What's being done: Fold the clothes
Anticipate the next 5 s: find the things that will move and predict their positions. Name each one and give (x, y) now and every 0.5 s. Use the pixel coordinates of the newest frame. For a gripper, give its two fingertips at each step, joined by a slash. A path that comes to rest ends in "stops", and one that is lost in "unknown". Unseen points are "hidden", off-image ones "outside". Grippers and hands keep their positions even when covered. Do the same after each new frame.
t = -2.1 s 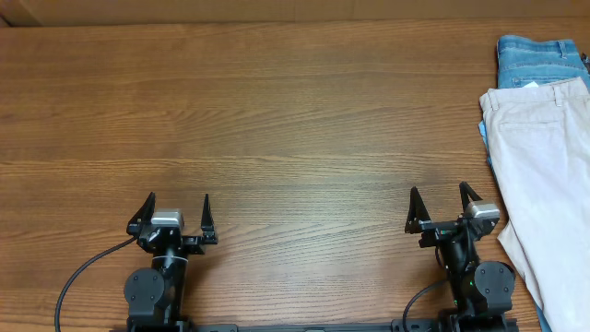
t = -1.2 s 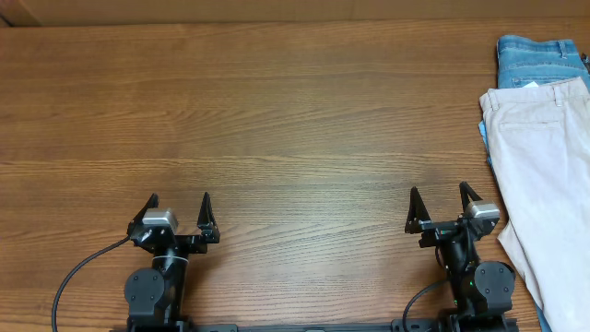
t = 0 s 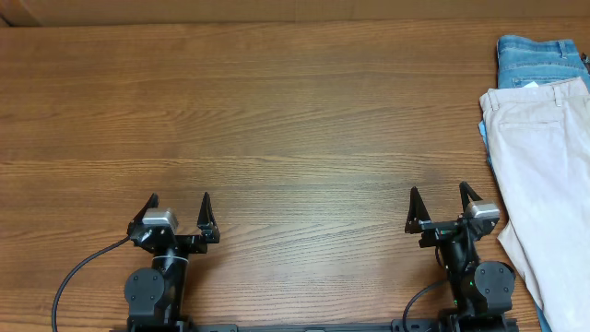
beige shorts: (549, 192) (549, 192) (549, 192) (549, 192) (549, 192) (549, 192) (549, 192) (549, 192) (551, 191) (550, 181) (501, 172)
robot's right gripper: (414, 189)/(460, 184) (390, 204)/(426, 185) (407, 201)/(449, 171) (422, 89)/(476, 86) (442, 85)/(488, 82) (477, 106)/(521, 102) (474, 113)/(517, 105) (486, 111)/(503, 108) (498, 107)/(501, 107) (525, 72)/(528, 72) (425, 65)/(428, 65)

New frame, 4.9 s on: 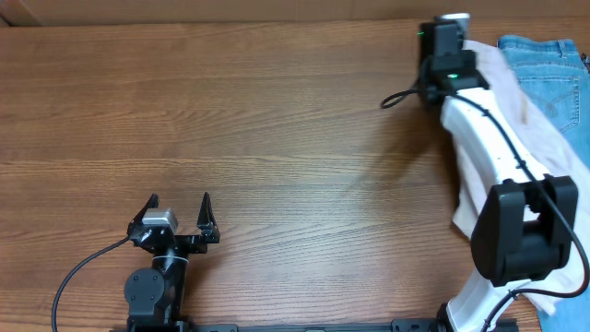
beige shorts: (521, 175) (446, 163) (393, 159) (339, 156) (328, 155) stops
robot's left gripper: (158, 196)/(206, 194) (158, 196)/(206, 194) (158, 196)/(206, 194) (158, 196)/(206, 194) (158, 196)/(206, 194) (158, 196)/(206, 194) (158, 196)/(206, 194) (161, 183)/(212, 189) (163, 146)/(216, 156) (194, 82)/(235, 93) (201, 113)/(236, 123)
robot's right gripper: (451, 65)/(454, 65) (353, 61)/(356, 61) (234, 115)/(236, 115) (217, 139)/(221, 139) (259, 74)/(299, 75) (346, 80)/(386, 98) (415, 94)/(446, 125) (419, 95)/(449, 126) stops

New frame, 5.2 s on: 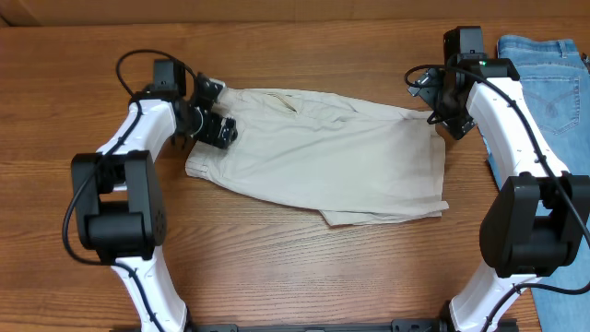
beige shorts: (328, 155) (328, 155) (321, 153) (265, 122) (242, 109) stops
robot's left gripper: (203, 124)/(236, 135) (200, 124)/(233, 137) (215, 129)/(216, 129) (158, 134)/(159, 134) (139, 139)/(140, 139) (111, 146)/(153, 140) (103, 139)/(146, 128) (123, 131)/(162, 116) stops
robot's right gripper: (420, 95)/(450, 126) (420, 95)/(450, 126) (420, 95)/(450, 126) (420, 95)/(450, 126) (420, 95)/(450, 126) (420, 95)/(450, 126) (420, 95)/(450, 126) (399, 66)/(425, 99) (358, 29)/(383, 56) (354, 58)/(357, 61) (347, 88)/(347, 88)

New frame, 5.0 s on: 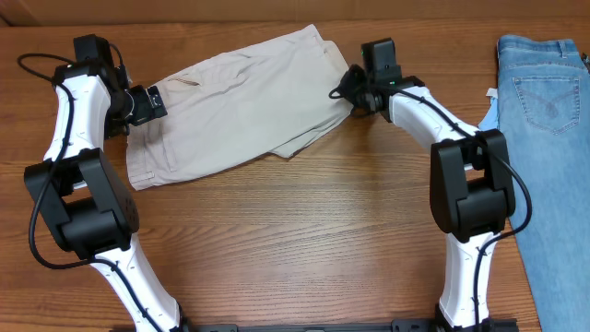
beige shorts: (246, 108) (246, 108) (247, 109) (247, 109) (247, 109) (247, 109) (248, 110) (261, 120) (275, 131) (280, 136) (280, 136)
robot's left gripper: (125, 131)/(163, 114) (126, 133)/(164, 116) (126, 133)/(164, 116) (126, 132)/(164, 115) (126, 132)/(164, 115) (126, 132)/(164, 115) (126, 132)/(164, 115) (126, 132)/(164, 115) (126, 132)/(164, 115) (137, 129)/(174, 113) (153, 112)/(184, 104)
robot's right gripper: (347, 88)/(347, 88) (355, 105)/(355, 105) (366, 123)/(367, 123) (365, 117)/(365, 117) (342, 65)/(342, 65) (335, 94)/(335, 94) (351, 105)/(351, 105) (367, 130)/(367, 130) (389, 169)/(389, 169) (389, 109)/(417, 140) (389, 109)/(422, 134)

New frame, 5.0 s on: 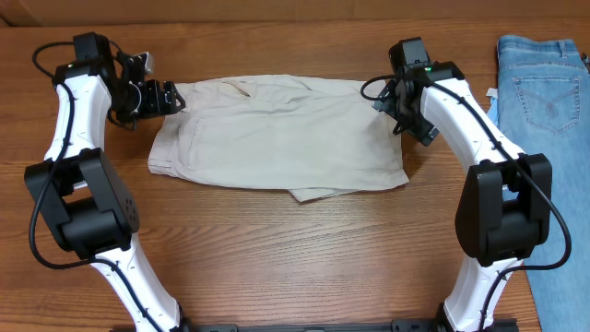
robot's left gripper: (153, 112)/(184, 104) (158, 110)/(191, 105) (173, 116)/(191, 115) (167, 119)/(178, 117) (136, 124)/(176, 117) (130, 107)/(171, 99) (130, 111)/(171, 102) (133, 126)/(167, 113) (144, 137)/(176, 123) (151, 140)/(181, 127) (177, 141)/(189, 136)
robot's right gripper: (389, 109)/(422, 134) (387, 111)/(418, 134) (392, 128)/(407, 139) (398, 144)/(398, 144) (399, 144)/(399, 144) (401, 142)/(412, 153) (397, 107)/(432, 131) stops

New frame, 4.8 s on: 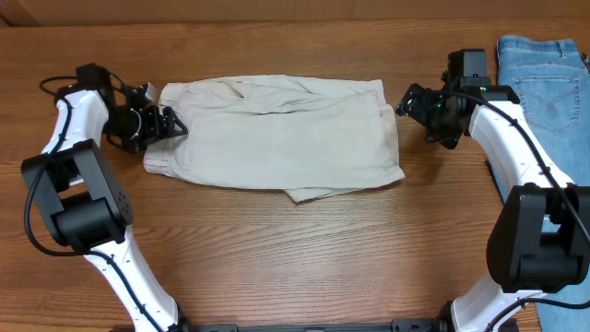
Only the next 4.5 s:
beige shorts: (277, 136) (289, 134) (255, 136) (251, 131) (277, 132) (294, 133) (310, 135) (317, 137) stops
robot's left gripper: (164, 142)/(189, 131) (185, 139)/(186, 139) (145, 136)/(146, 135) (151, 107)/(152, 107) (212, 84)/(213, 84) (258, 87)/(259, 87) (294, 87)/(295, 87) (314, 82)/(315, 82) (326, 95)/(328, 95) (327, 96)/(334, 97)
robot's right gripper: (398, 109)/(431, 132) (398, 109)/(431, 132) (395, 110)/(429, 133) (385, 115)/(417, 137) (376, 137)/(391, 147) (378, 144)/(383, 148) (378, 149)/(380, 150) stops

